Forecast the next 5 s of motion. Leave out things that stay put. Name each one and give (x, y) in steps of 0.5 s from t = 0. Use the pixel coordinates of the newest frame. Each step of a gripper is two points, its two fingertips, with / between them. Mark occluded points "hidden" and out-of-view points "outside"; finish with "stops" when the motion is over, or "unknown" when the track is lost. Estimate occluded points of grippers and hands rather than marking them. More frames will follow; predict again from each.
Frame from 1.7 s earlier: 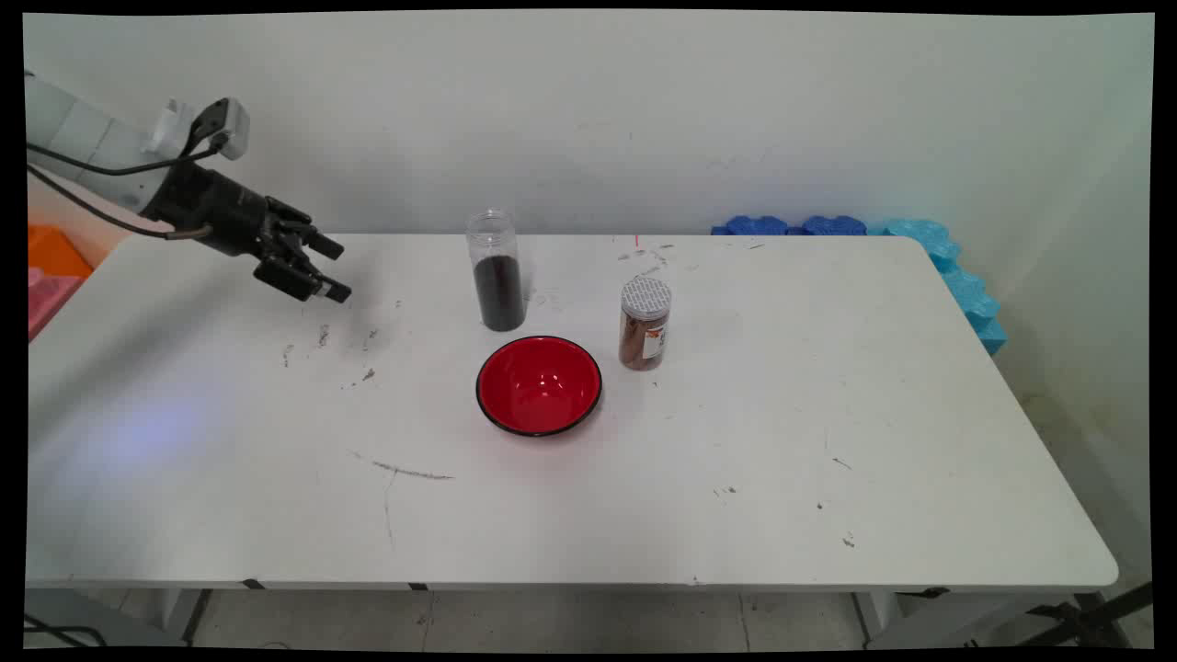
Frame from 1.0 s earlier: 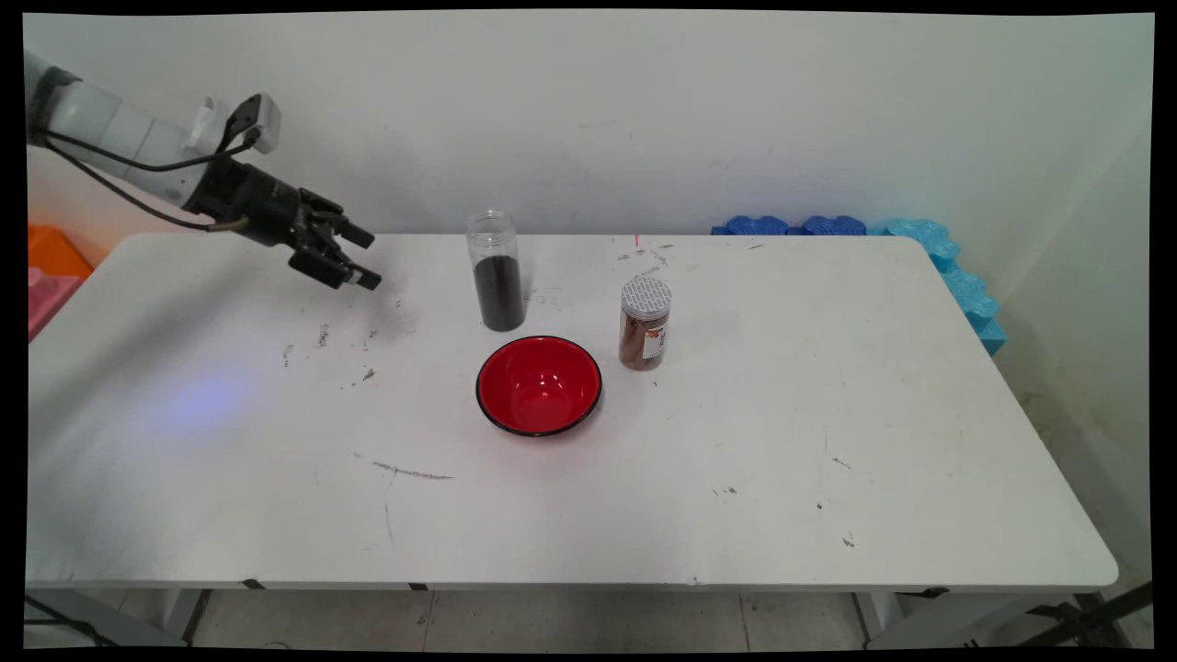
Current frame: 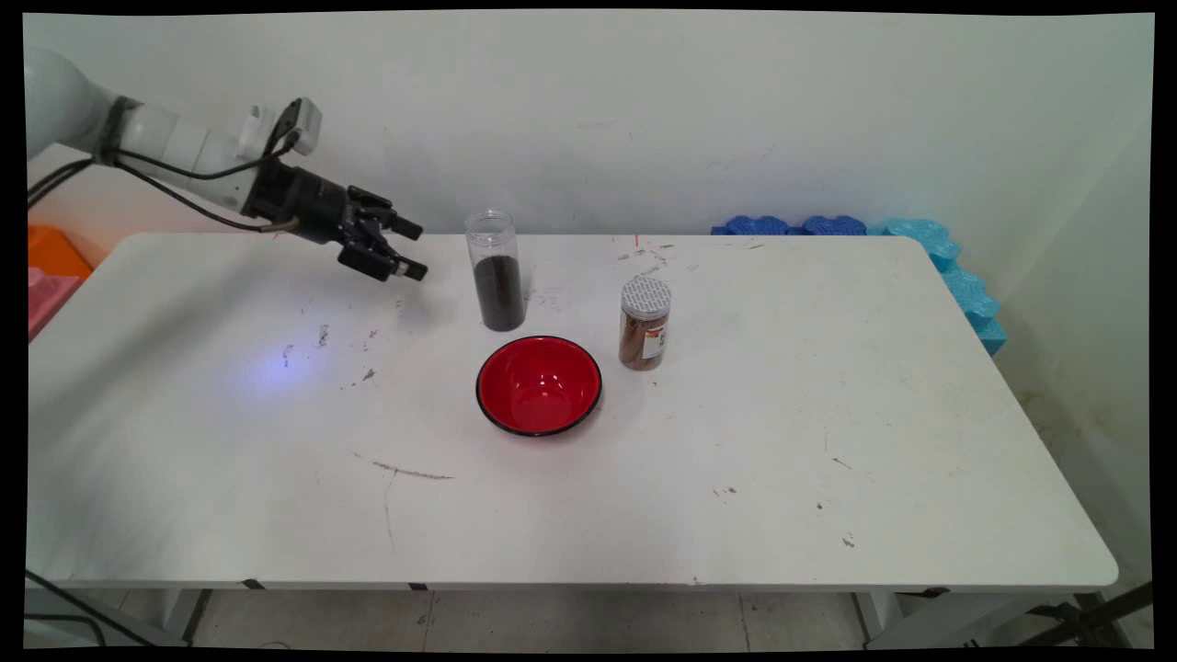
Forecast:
clear bottle of dark granules: (497, 270) (497, 270) (497, 270) (497, 270) (497, 270) (497, 270) (497, 270) (498, 268) (501, 261) (506, 250) (511, 239)
robot gripper: (425, 274)/(419, 234) (445, 278)/(439, 237) (465, 282)/(459, 241) (482, 283)/(477, 243) (498, 283)/(492, 245) (505, 285)/(498, 246) (513, 284)/(503, 249) (518, 278)/(510, 251) (523, 268)/(516, 247) (529, 257)/(522, 237) (534, 246)/(527, 227)

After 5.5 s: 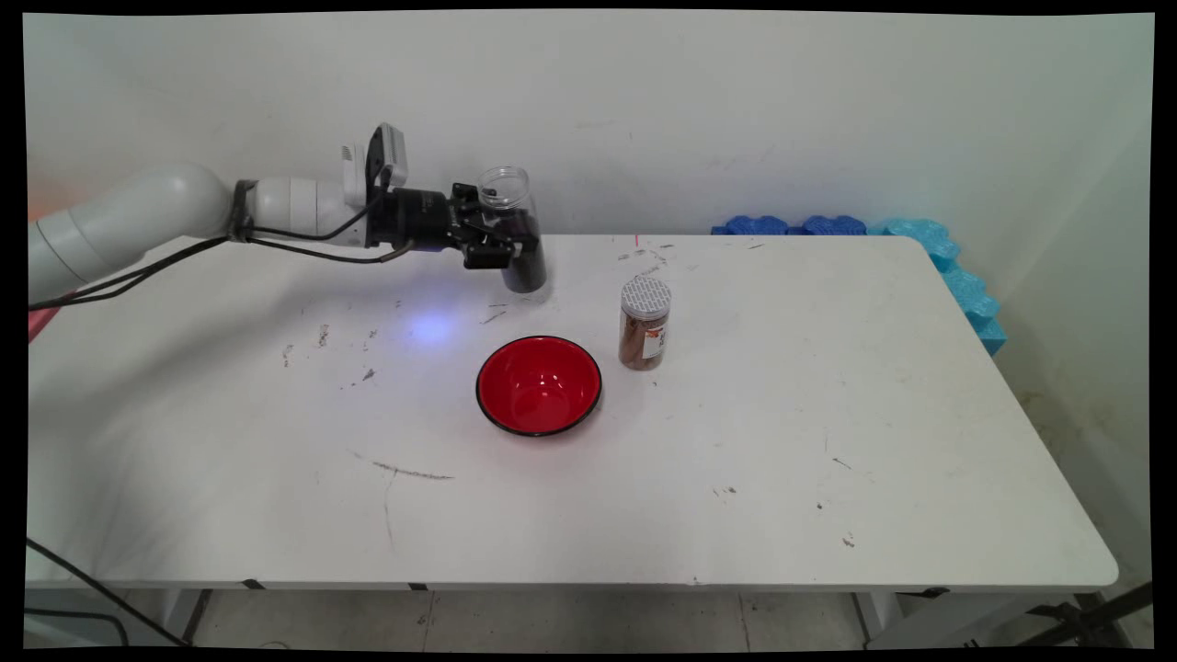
clear bottle of dark granules: (515, 230) (519, 238) (520, 248) (519, 256) (519, 260) (519, 264) (520, 269) (521, 276) stops
robot gripper: (539, 241)/(530, 221) (541, 253)/(532, 225) (542, 267)/(533, 230) (541, 277)/(535, 236) (541, 284)/(538, 240) (541, 289)/(541, 243) (541, 295)/(544, 249) (541, 300)/(548, 256) (542, 302)/(551, 261) stops

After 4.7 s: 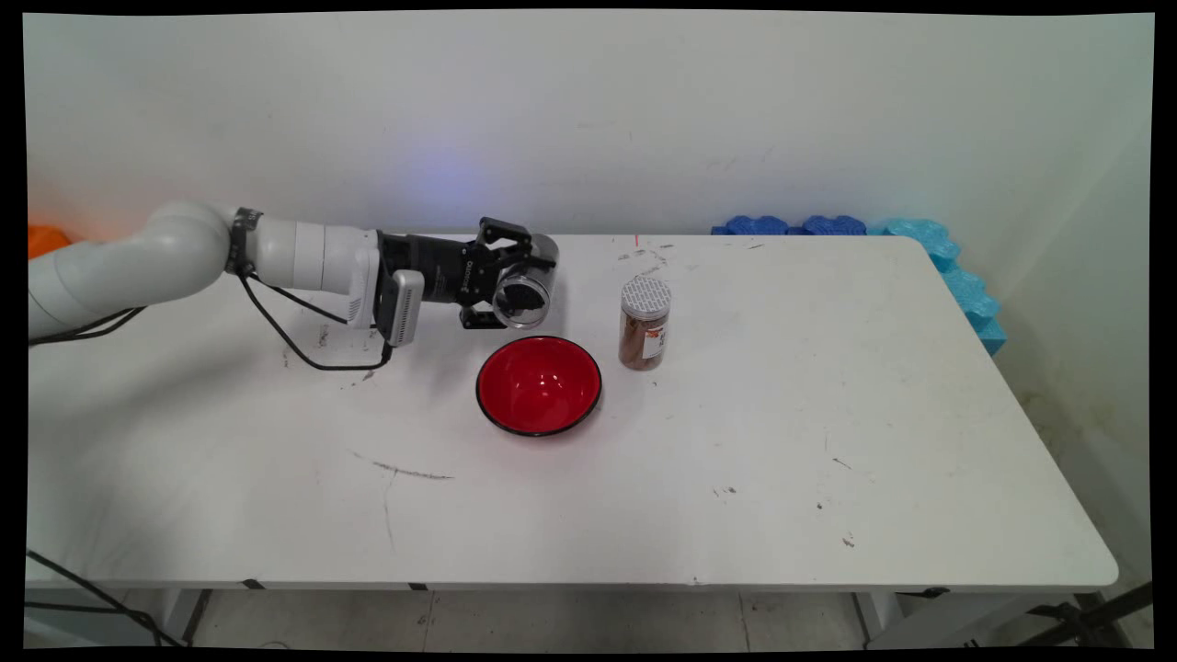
clear bottle of dark granules: (528, 279) (528, 276) (528, 270) (529, 268) (532, 263) (535, 258) (539, 253) (540, 250) stops
robot gripper: (542, 298)/(555, 265) (542, 290)/(557, 261) (542, 283)/(557, 257) (544, 279)/(559, 256) (547, 273)/(561, 253) (550, 266)/(565, 250) (554, 260)/(568, 246) (555, 256)/(570, 244) stops

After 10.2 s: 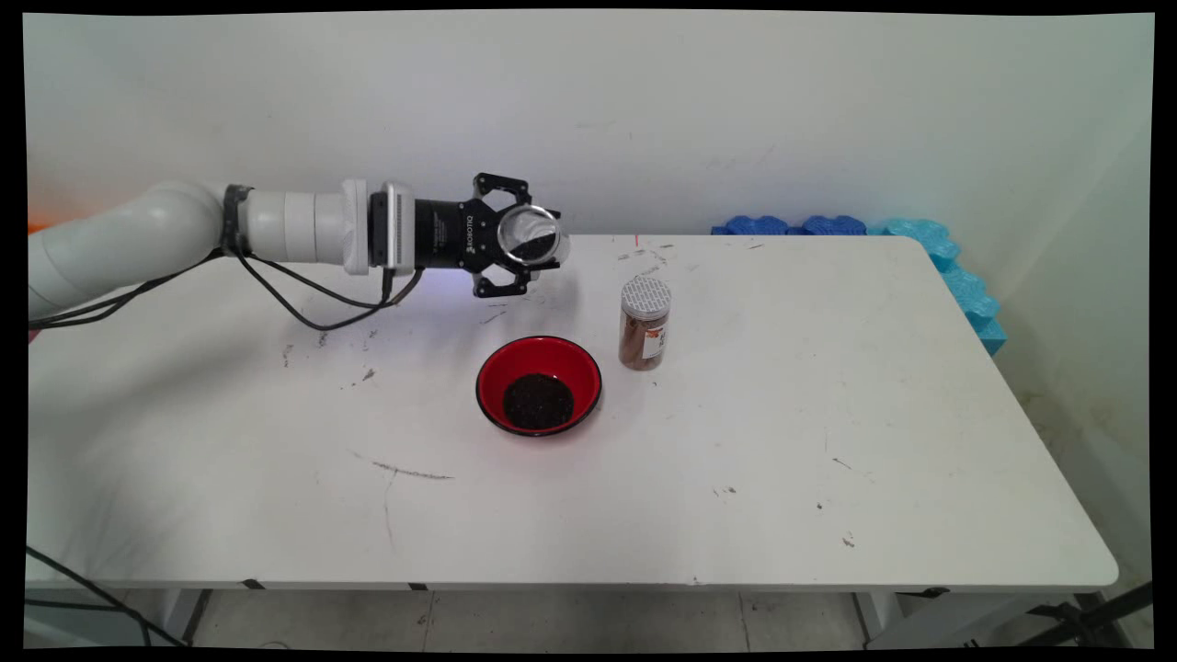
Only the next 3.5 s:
clear bottle of dark granules: (535, 239) (533, 235) (533, 228) (535, 226) (538, 235) (542, 244) (544, 255) (544, 267)
robot gripper: (559, 263)/(559, 213) (557, 255)/(548, 213) (557, 243)/(545, 210) (557, 236)/(547, 211) (560, 245)/(550, 221) (564, 254)/(554, 231) (566, 264)/(555, 242) (566, 274)/(555, 252)

